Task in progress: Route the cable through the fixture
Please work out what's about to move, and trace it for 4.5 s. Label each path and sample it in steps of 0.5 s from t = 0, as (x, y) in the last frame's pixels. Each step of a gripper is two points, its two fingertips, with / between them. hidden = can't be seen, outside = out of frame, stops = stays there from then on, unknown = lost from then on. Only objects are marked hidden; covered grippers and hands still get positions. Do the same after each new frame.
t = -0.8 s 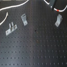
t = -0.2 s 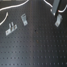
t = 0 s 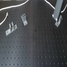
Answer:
white cable with red marking: (55, 9) (55, 8) (55, 7) (55, 6) (54, 7) (53, 8) (52, 9) (52, 11) (52, 12) (51, 14)
robot gripper: outside outside (65, 16)/(66, 15) (62, 16)/(63, 15) (57, 14)/(59, 13) (55, 14)/(56, 13) (55, 15)/(56, 14) (55, 16)/(56, 15) (54, 17)/(55, 16) (53, 18)/(54, 17)

